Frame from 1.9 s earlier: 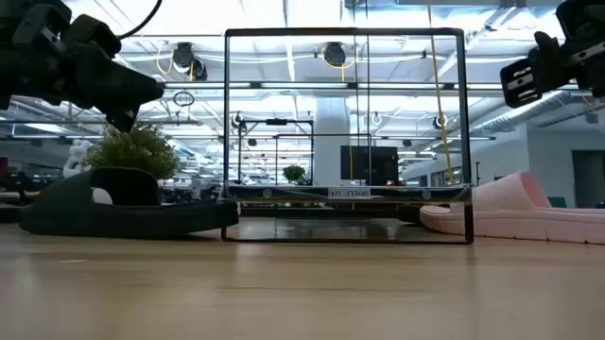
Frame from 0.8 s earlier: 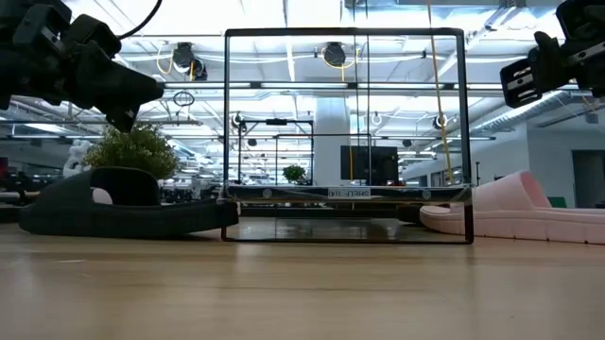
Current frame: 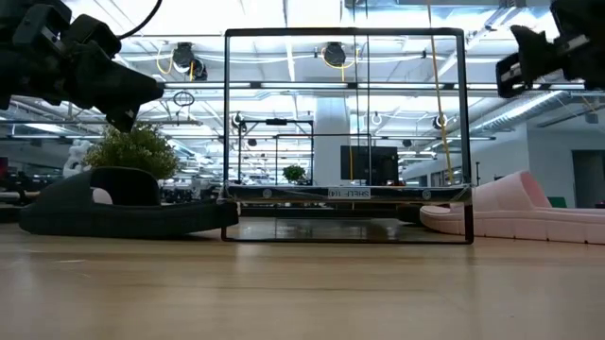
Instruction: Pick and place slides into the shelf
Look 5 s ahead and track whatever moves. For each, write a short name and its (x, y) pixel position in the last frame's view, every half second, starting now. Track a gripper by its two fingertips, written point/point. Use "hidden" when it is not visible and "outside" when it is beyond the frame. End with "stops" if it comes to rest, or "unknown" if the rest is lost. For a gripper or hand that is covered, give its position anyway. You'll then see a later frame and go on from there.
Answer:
pink slide sandal: (145, 205) (145, 205) (145, 205) (145, 205) (145, 205) (145, 205) (145, 205) (145, 205) (145, 205) (153, 205) (166, 204)
robot's left gripper: (161, 94)/(155, 86) (169, 46)/(164, 36) outside outside (110, 19)/(110, 18) (92, 113)/(102, 104) (85, 168)/(107, 152) (81, 193)/(104, 178) (95, 198)/(116, 182) (107, 191)/(127, 175) (119, 200)/(139, 184)
robot's right gripper: (547, 15)/(512, 37) outside outside outside outside outside stops

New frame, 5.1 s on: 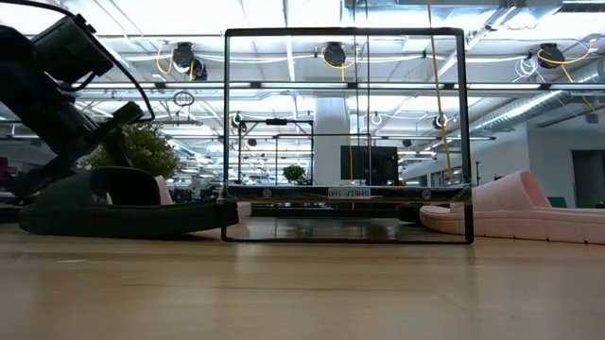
pink slide sandal: (168, 204) (184, 203) (183, 200) (167, 172) (193, 102) (265, 119) (328, 136) (324, 156) (321, 159) (328, 148) (330, 154)
robot's left gripper: (121, 201)/(140, 186) (146, 187)/(147, 186) (150, 180)/(150, 180) (151, 142)/(151, 142) (172, 65)/(172, 65) (262, 76)/(262, 76) (307, 106)/(307, 106) (302, 127)/(302, 127) (301, 129)/(301, 129) (305, 116)/(305, 116) (306, 123)/(306, 123)

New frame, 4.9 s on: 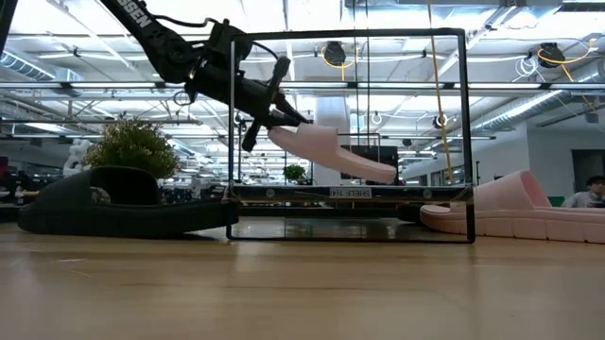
pink slide sandal: (330, 153) (331, 162) (331, 171) (332, 177) stops
robot's left gripper: (306, 122)/(306, 122) (315, 153)/(315, 153) (306, 160)/(306, 160) (302, 165)/(307, 157) (298, 169)/(309, 153) (296, 172)/(311, 149) (298, 155)/(308, 130) (289, 69)/(293, 44) (283, 35)/(288, 7) (289, 37)/(294, 7) (288, 44)/(294, 14)
robot's right gripper: outside outside outside outside outside outside outside (409, 14)/(412, 19) (475, 88)/(476, 95) (471, 134)/(474, 141) (462, 160)/(468, 165)

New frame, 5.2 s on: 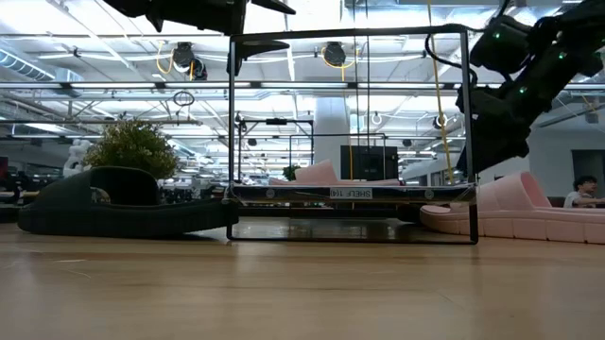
black slide sandal: (469, 207) (466, 207) (463, 207) (463, 207) (474, 195) (487, 150) (463, 114) (398, 81) (357, 103) (348, 130) (344, 144)
robot's left gripper: (288, 45)/(294, 15) (287, 48)/(294, 18) (287, 49)/(293, 20) (287, 49)/(293, 20) (287, 49)/(293, 20) (287, 49)/(293, 20) (280, 66)/(289, 39) (236, 81)/(249, 56) (175, 70)/(190, 51) (169, 70)/(184, 53) (168, 70)/(184, 53)
robot's right gripper: (459, 166)/(465, 171) (455, 175)/(461, 182) (455, 178)/(462, 185) (461, 191)/(461, 191) (479, 190)/(480, 190) (465, 129)/(465, 129) (441, 89)/(441, 89) (383, 50)/(383, 50) (344, 72)/(344, 72) (333, 100)/(333, 100) (326, 114)/(326, 114)

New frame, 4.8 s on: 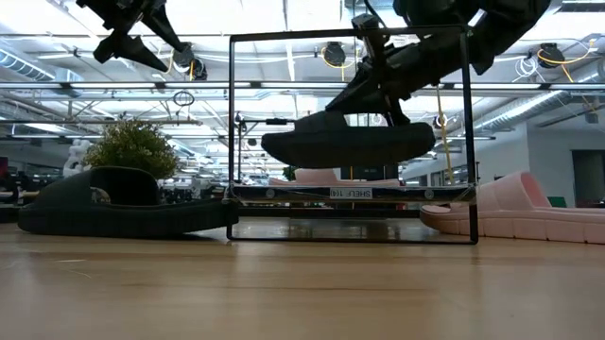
black slide sandal: (346, 142) (340, 147) (346, 151) (343, 156) (334, 161) (332, 163) (334, 163) (336, 164) (337, 166) stops
robot's right gripper: (331, 111)/(331, 111) (326, 114)/(326, 114) (330, 119)/(330, 119) (325, 117)/(325, 117) (321, 127)/(321, 127) (313, 140)/(313, 140) (315, 135)/(315, 135) (323, 141)/(323, 141) (324, 142)/(325, 144) (321, 136)/(326, 144) (321, 136)/(328, 148)

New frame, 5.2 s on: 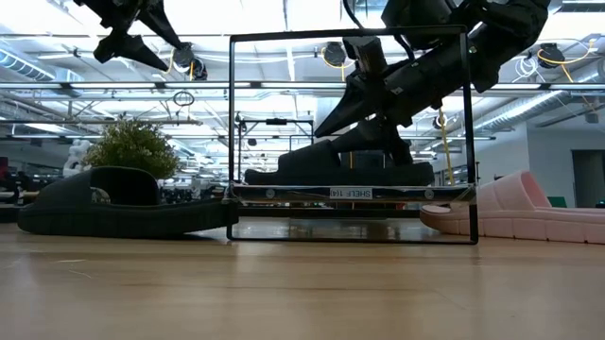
black slide sandal: (337, 170) (341, 170) (341, 170) (341, 170) (341, 170) (341, 170) (343, 170) (350, 170) stops
black slide sandal: (124, 208) (124, 208) (124, 208) (124, 208) (124, 208) (124, 208) (129, 208) (143, 207) (152, 179) (171, 97) (233, 70)
black metal frame shelf: (352, 138) (352, 138) (352, 138) (352, 138) (352, 138) (352, 138) (355, 138) (371, 138) (382, 138) stops
robot's left gripper: (169, 69)/(183, 51) (168, 68)/(182, 49) (169, 67)/(183, 46) (101, 75)/(127, 47) (74, 144)/(111, 118) (68, 195)/(107, 171) (89, 197)/(124, 169) (124, 193)/(135, 183) (130, 151)/(130, 150) (165, 51)/(165, 51) (233, 39)/(233, 39)
robot's right gripper: (322, 135)/(328, 148) (334, 144)/(340, 153) (352, 96)/(357, 106) (363, 56)/(366, 67) (363, 57)/(366, 68) (362, 54)/(365, 65) (362, 54)/(365, 65) (362, 54)/(365, 65) (362, 54)/(365, 65) (362, 58)/(365, 67) (369, 46)/(373, 54)

